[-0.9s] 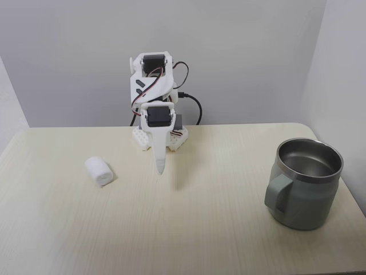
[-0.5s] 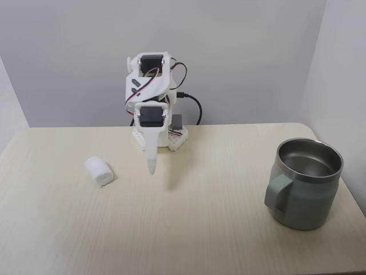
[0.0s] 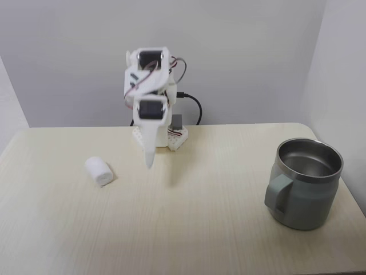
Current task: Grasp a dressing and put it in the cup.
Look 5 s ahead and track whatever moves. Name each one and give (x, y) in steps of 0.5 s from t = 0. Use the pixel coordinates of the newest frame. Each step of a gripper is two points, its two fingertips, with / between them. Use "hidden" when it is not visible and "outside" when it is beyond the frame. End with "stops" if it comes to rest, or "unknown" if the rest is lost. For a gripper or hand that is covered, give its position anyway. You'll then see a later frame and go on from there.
white gauze roll: (99, 171) (99, 171) (99, 171) (99, 171) (94, 172) (84, 172) (94, 168) (126, 159) (197, 144) (269, 139) (297, 145)
white robot gripper: (150, 166)/(149, 168) (126, 158)/(137, 160) (101, 150)/(124, 152) (81, 152)/(114, 151) (78, 174)/(108, 174) (72, 180)/(93, 181) (84, 174)/(103, 175) (116, 165)/(134, 165) (188, 151)/(206, 151) (262, 147)/(280, 147) (288, 153)/(308, 154)

